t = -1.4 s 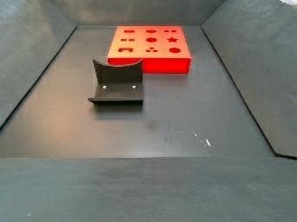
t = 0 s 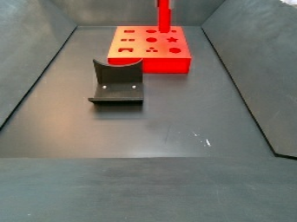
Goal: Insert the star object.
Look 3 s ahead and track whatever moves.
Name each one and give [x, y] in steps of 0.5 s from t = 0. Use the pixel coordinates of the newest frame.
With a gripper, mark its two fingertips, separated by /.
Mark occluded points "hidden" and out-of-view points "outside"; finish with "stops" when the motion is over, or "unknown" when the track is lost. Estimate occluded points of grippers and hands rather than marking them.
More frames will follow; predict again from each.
red star peg: [164, 14] [170, 20] [174, 22] [172, 23] [171, 24] [173, 26] [174, 28]
robot gripper: [157, 7]/[172, 9] [162, 14]/[177, 16] [167, 16]/[182, 18] [165, 17]/[180, 19] [164, 18]/[179, 20] [166, 21]/[180, 23] [167, 23]/[181, 25]

